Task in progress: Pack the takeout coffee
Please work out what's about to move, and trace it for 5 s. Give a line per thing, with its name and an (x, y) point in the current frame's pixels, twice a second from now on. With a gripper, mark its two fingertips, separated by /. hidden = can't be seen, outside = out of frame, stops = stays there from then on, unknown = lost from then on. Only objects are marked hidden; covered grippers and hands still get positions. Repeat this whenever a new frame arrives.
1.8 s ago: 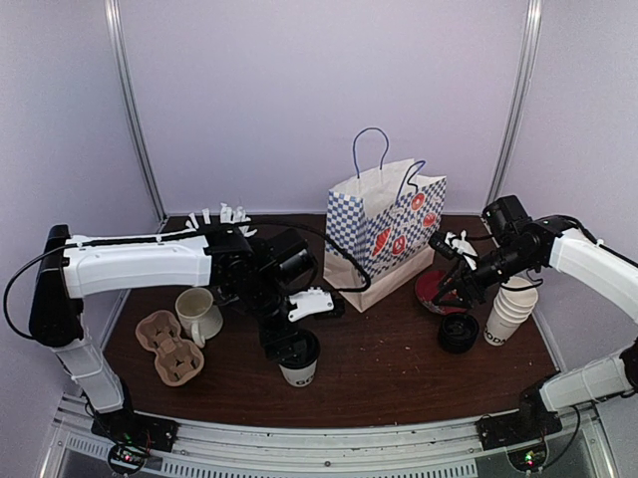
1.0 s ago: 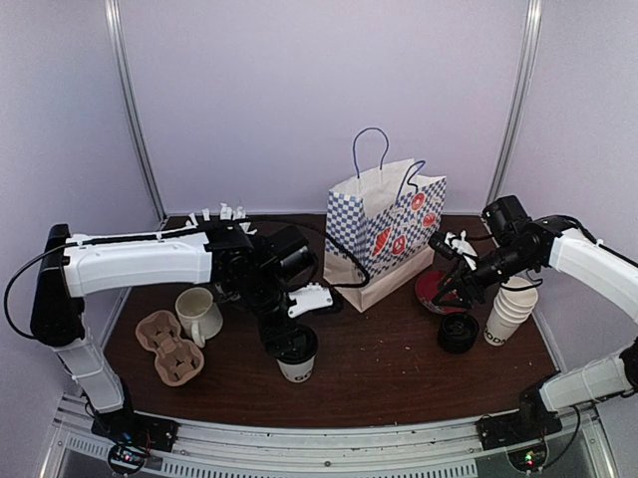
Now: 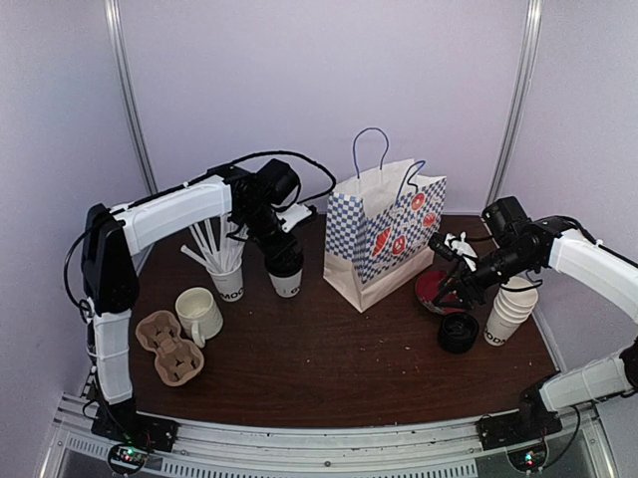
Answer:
white paper cup: (513, 302) (513, 302) (513, 302) (513, 302) (513, 302) (515, 296) (516, 289) (517, 278) (516, 265) (518, 263) (520, 260)
stack of white paper cups: (509, 314) (509, 314) (509, 314) (509, 314) (509, 314) (510, 308) (512, 301) (512, 290) (511, 277) (512, 277) (513, 284)
robot's left gripper: (277, 249)/(295, 268) (278, 245)/(298, 264) (281, 229)/(306, 250) (275, 189)/(302, 207) (286, 222)/(315, 250) (292, 226)/(319, 255) (296, 228)/(321, 260) (297, 229)/(322, 262) (299, 232)/(323, 266) (301, 235)/(324, 270) (302, 238)/(325, 273)
robot's right gripper: (434, 303)/(438, 289) (434, 303)/(438, 289) (436, 300)/(440, 286) (482, 282)/(489, 266) (508, 297)/(512, 290) (507, 301)/(509, 299) (513, 290)/(513, 290) (519, 270)/(519, 270) (519, 260)/(520, 260) (520, 256)/(520, 256) (521, 253)/(521, 253)

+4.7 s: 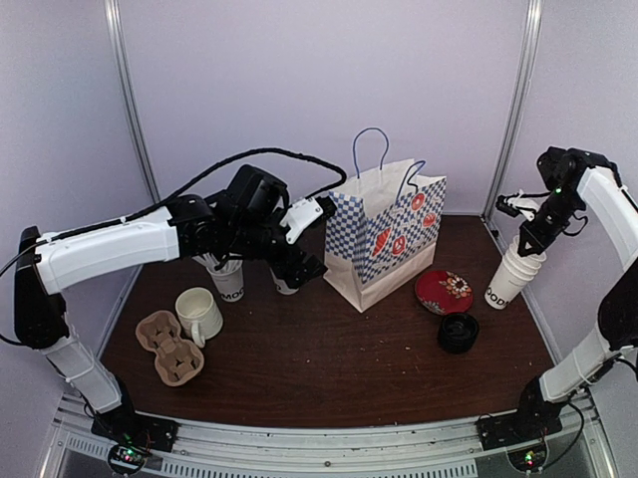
white paper cup: (518, 263) (521, 258) (523, 254) (502, 260) (431, 297) (362, 335) (349, 344) stops
stack of white paper cups: (512, 277) (514, 288) (515, 299) (502, 300) (510, 301) stops
robot's left gripper: (302, 237)/(325, 271) (302, 238)/(325, 273) (303, 239)/(326, 274) (305, 230)/(327, 264) (282, 217)/(308, 252) (267, 214)/(296, 246) (258, 213)/(289, 245) (257, 219)/(287, 251) (267, 215)/(293, 250) (268, 233)/(290, 270) (260, 228)/(283, 266)
robot's right gripper: (520, 253)/(521, 253) (526, 248)/(526, 248) (527, 239)/(528, 239) (512, 251)/(512, 250) (444, 291)/(444, 291) (373, 337)/(373, 336) (350, 356)/(349, 353) (354, 365)/(348, 343) (440, 326)/(442, 310) (465, 346)/(466, 331) (462, 348)/(463, 333)

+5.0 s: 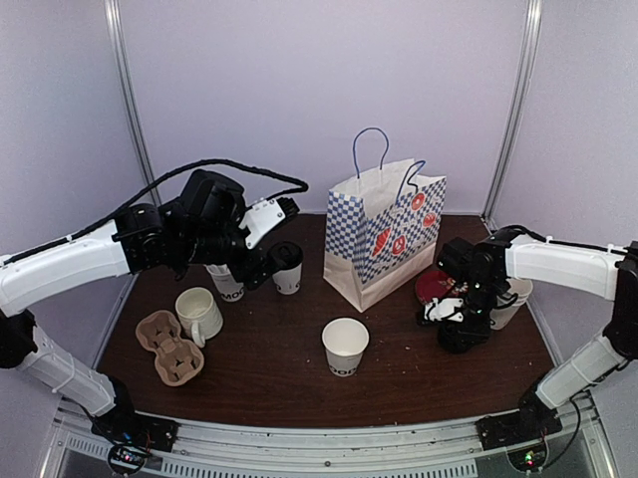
black plastic cup lid: (459, 328) (459, 327) (459, 322) (431, 278) (392, 227) (379, 211) (380, 209) (384, 208) (387, 208) (388, 210) (374, 238)
robot's left gripper: (260, 228)/(283, 266) (260, 228)/(283, 266) (260, 229)/(283, 267) (272, 247)/(290, 292) (327, 193)/(353, 252) (349, 191)/(374, 253) (360, 185)/(387, 242) (362, 186)/(387, 235) (366, 185)/(390, 236) (373, 189)/(392, 235) (358, 217)/(371, 260)
robot's right gripper: (462, 348)/(463, 333) (459, 346)/(460, 339) (458, 337)/(458, 334) (425, 282)/(425, 279) (398, 229)/(396, 229) (388, 208)/(387, 209) (390, 205)/(388, 206) (394, 205)/(391, 206) (396, 206)/(393, 207) (399, 205)/(393, 207) (435, 208)/(436, 210)

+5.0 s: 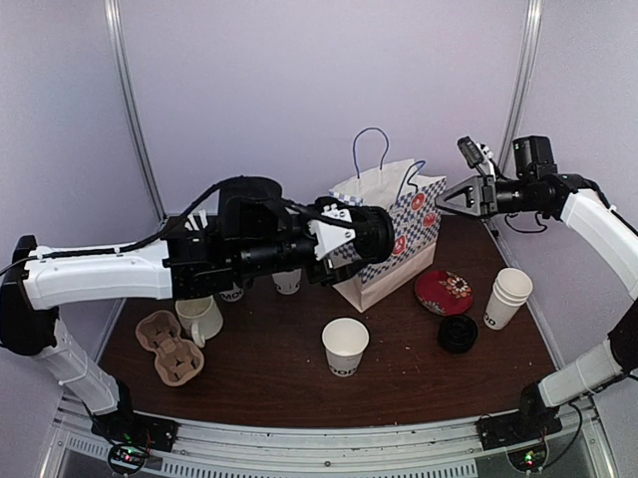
black plastic cup lid: (376, 234) (347, 293) (339, 312) (341, 324) (342, 330) stops
robot's left gripper: (360, 214)/(373, 258) (331, 274)/(338, 311) (330, 293)/(336, 327) (335, 307)/(339, 339) (336, 314)/(340, 344) (338, 317)/(343, 348) (339, 314)/(347, 352) (338, 299)/(346, 340) (303, 282)/(326, 314) (306, 310)/(331, 324) (314, 312)/(334, 321)
robot's right gripper: (435, 201)/(435, 205) (437, 277)/(444, 271) (435, 281)/(441, 275) (435, 285)/(440, 279) (434, 291)/(440, 285) (434, 293)/(439, 287) (433, 295)/(439, 289) (434, 295)/(439, 290) (423, 294)/(427, 290) (395, 338)/(397, 337) (376, 341)/(378, 342)

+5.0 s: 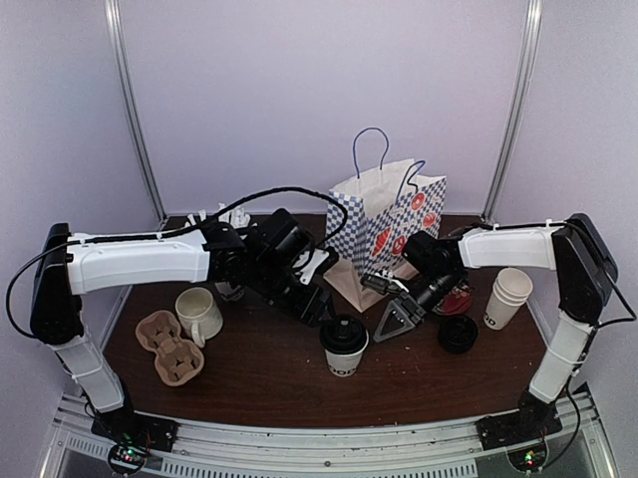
robot's left gripper: (315, 312)/(335, 321) (319, 319)/(337, 327) (327, 320)/(345, 328) (327, 314)/(349, 323) (322, 317)/(340, 326) (323, 322)/(338, 329) (319, 318)/(338, 328) (304, 311)/(324, 324) (308, 307)/(328, 318) (299, 312)/(319, 323) (293, 311)/(314, 322)
robot's right gripper: (376, 341)/(377, 341) (370, 341)/(372, 343) (369, 341)/(371, 344) (369, 341)/(371, 343) (366, 339)/(368, 342) (367, 342)/(370, 344) (367, 336)/(371, 338) (382, 329)/(385, 326) (378, 343)/(381, 338) (361, 331)/(364, 328) (359, 327)/(363, 324)

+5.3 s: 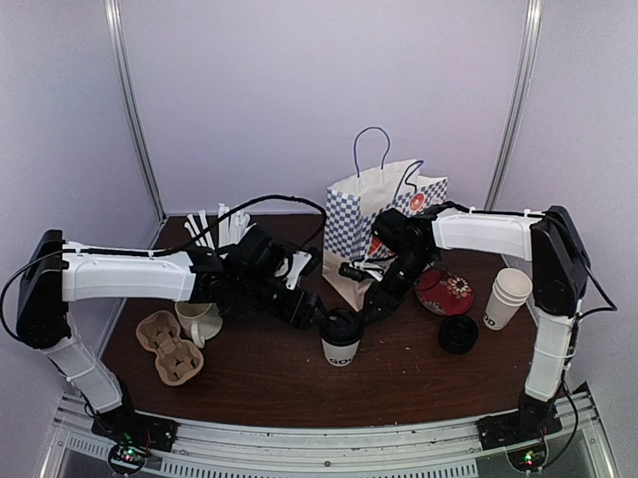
robot's left gripper: (305, 307)/(327, 317) (315, 304)/(333, 312) (316, 306)/(334, 313) (317, 307)/(334, 314) (316, 307)/(333, 314) (318, 295)/(337, 306) (311, 288)/(329, 304) (302, 283)/(320, 301) (295, 317)/(314, 332) (305, 314)/(325, 325) (319, 314)/(338, 323)
robot's right gripper: (363, 324)/(369, 319) (375, 326)/(380, 319) (363, 338)/(369, 335) (358, 337)/(365, 336) (360, 337)/(367, 335) (365, 329)/(372, 324) (377, 313)/(382, 305) (379, 315)/(384, 305) (369, 318)/(374, 306) (356, 323)/(362, 310) (358, 324)/(364, 304)

